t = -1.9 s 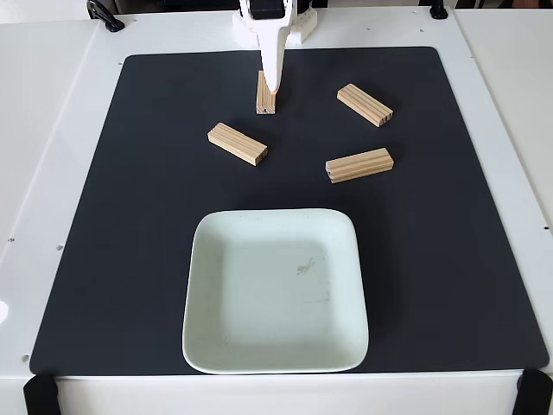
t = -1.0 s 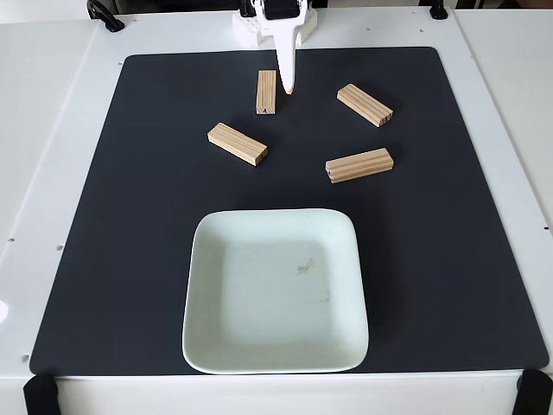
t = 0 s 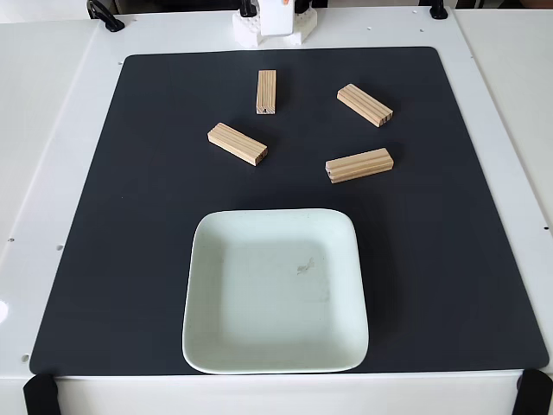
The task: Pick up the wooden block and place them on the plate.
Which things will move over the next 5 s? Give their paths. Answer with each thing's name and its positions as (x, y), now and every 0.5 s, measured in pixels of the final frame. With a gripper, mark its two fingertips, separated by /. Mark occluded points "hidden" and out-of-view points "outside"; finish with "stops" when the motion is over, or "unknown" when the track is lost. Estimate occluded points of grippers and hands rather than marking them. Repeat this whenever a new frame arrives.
gripper: (287, 15)/(287, 15) (301, 12)/(302, 12) (271, 26)/(271, 26) (266, 37)/(275, 37) (253, 35)/(314, 36) (256, 36)/(328, 38) (259, 61)/(329, 61) (253, 80)/(323, 80) (253, 85)/(322, 85) (254, 95)/(321, 95) (256, 98)/(299, 98)

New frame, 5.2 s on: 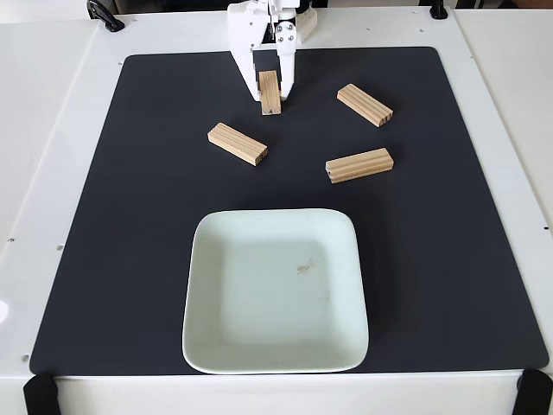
wooden block: (270, 93) (268, 79) (316, 61) (315, 128) (294, 212) (264, 262) (257, 277) (286, 281) (285, 282) (283, 293) (282, 307)
gripper: (258, 99)/(271, 98) (260, 91)/(272, 90) (310, 63)/(324, 63) (316, 121)/(324, 126) (272, 227)/(274, 234) (256, 268)/(255, 277) (247, 283)/(244, 292) (273, 284)/(272, 293) (281, 287)/(281, 296) (266, 288)/(264, 308) (262, 288)/(259, 306)

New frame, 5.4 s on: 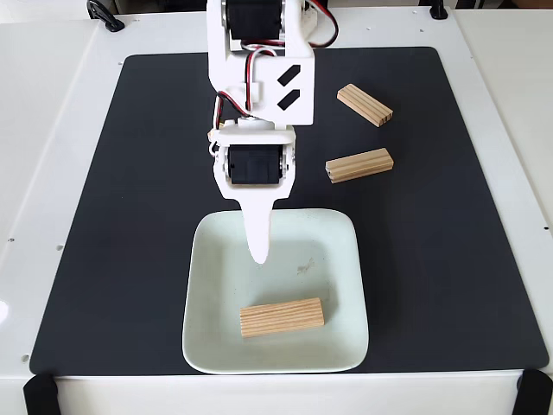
gripper: (262, 259)/(262, 259) (259, 138)/(259, 138) (239, 100)/(239, 100) (214, 125)/(214, 125) (229, 116)/(224, 117) (240, 123)/(234, 125) (245, 125)/(206, 141) (250, 126)/(210, 144) (254, 130)/(216, 150) (248, 141)/(208, 161) (248, 142)/(233, 150)

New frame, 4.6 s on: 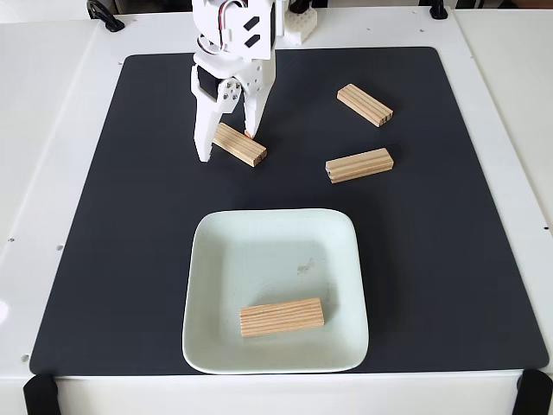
wooden block: (238, 145) (239, 144) (240, 142) (243, 112) (243, 88) (230, 143) (256, 229) (281, 275) (282, 279) (283, 295) (285, 325)
gripper: (248, 142)/(208, 162) (247, 142)/(237, 147) (248, 141)/(237, 146) (249, 125)/(237, 130) (249, 60)/(243, 58) (229, 124)/(224, 125) (267, 238)/(265, 245) (283, 276)/(283, 284) (284, 279)/(284, 288) (285, 289)/(284, 296) (285, 289)/(283, 303)

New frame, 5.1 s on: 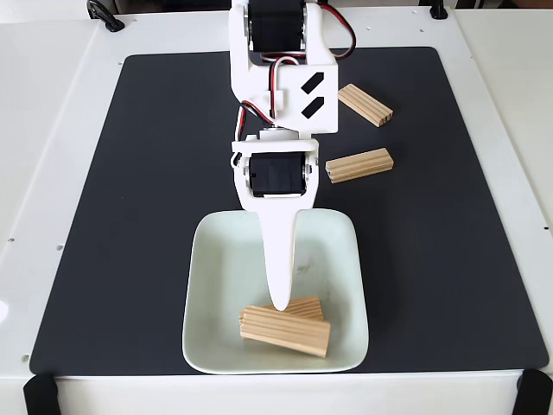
gripper: (285, 290)/(281, 311) (285, 287)/(283, 295) (282, 201)/(282, 201) (305, 111)/(305, 111) (312, 121)/(312, 121) (351, 151)/(351, 151) (367, 154)/(367, 154) (355, 151)/(378, 179) (343, 132)/(362, 163) (346, 139)/(363, 174) (346, 151)/(363, 189)

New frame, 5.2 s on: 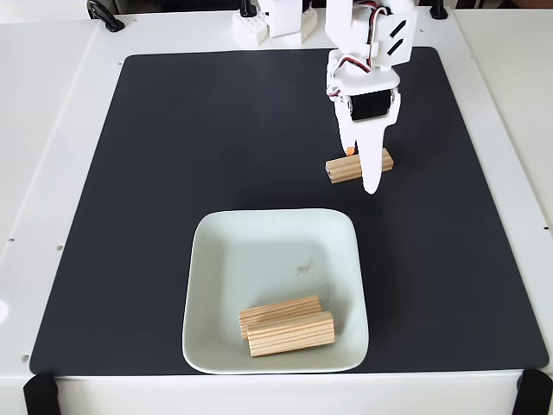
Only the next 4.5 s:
wooden block: (359, 165) (359, 164) (358, 160) (360, 155) (370, 116) (330, 121) (289, 172) (274, 228) (277, 254) (277, 273)
gripper: (351, 157)/(368, 195) (354, 157)/(373, 195) (351, 157)/(358, 171) (351, 157)/(356, 167) (369, 119)/(375, 120) (329, 116)/(323, 116) (291, 183)/(281, 190) (265, 232)/(260, 241) (274, 256)/(274, 265) (270, 274)/(270, 282)

